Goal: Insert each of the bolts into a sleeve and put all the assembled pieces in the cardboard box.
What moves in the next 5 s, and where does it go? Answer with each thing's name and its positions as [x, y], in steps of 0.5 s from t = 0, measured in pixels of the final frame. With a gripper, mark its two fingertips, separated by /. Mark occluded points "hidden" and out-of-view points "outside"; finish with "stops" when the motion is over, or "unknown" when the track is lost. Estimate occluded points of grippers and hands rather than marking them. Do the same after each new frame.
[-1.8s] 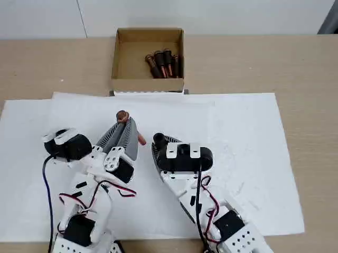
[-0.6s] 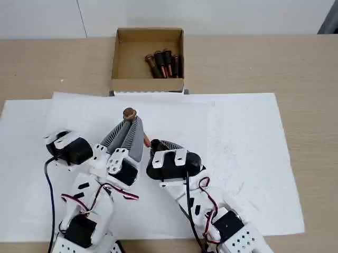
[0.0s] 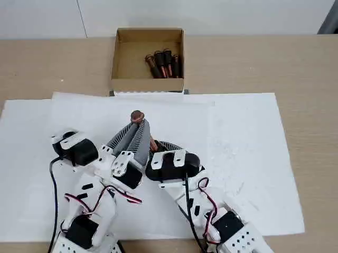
copper bolt: [145, 131] [145, 130] [144, 130] [144, 130] [146, 131] [150, 135] [157, 148] [157, 149] [158, 150] [158, 151] [159, 154]
left gripper: [134, 122]/[144, 119] [133, 121]/[144, 118] [132, 121]/[143, 117] [132, 121]/[143, 118] [135, 122]/[145, 119] [138, 126]/[149, 123] [147, 139]/[158, 137] [148, 140]/[158, 140] [148, 140]/[159, 142] [146, 138]/[161, 142] [144, 135]/[164, 140]

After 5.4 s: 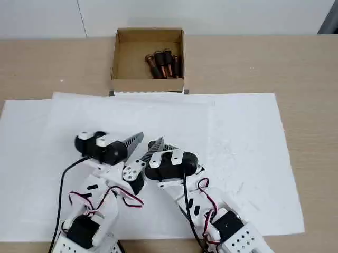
copper bolt: [158, 155] [164, 153] [170, 149] hidden hidden [185, 69] hidden hidden hidden [157, 73] [156, 74]
black sleeve: [157, 151] [162, 149] [168, 146] hidden hidden [184, 68] hidden hidden hidden [155, 72] [155, 73]
bolt with loose black sleeve: [154, 69] [154, 69] [154, 69] [154, 69] [154, 69] [154, 69] [154, 69] [153, 69] [148, 70] [143, 71] [139, 72]
left gripper: [142, 132]/[163, 137] [117, 127]/[131, 128] [99, 133]/[104, 132] [101, 137]/[108, 136] stops
right gripper: [150, 151]/[160, 144] [154, 150]/[165, 143] [169, 147]/[180, 140] [180, 132]/[192, 127] [179, 97]/[191, 92] [175, 67]/[187, 62] [162, 59]/[172, 54] [156, 67]/[168, 61] [154, 67]/[170, 59] [161, 62]/[178, 54] [181, 49]/[195, 44]

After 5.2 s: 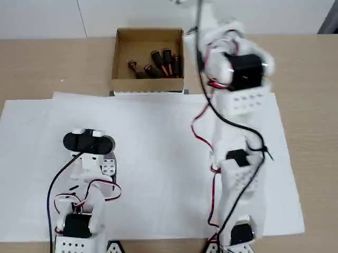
right gripper: [189, 43]/[202, 40] [239, 31]/[249, 27] [236, 86]/[245, 84] [232, 125]/[239, 123] [219, 144]/[226, 142] [212, 152]/[218, 150] [210, 154]/[216, 152] stops

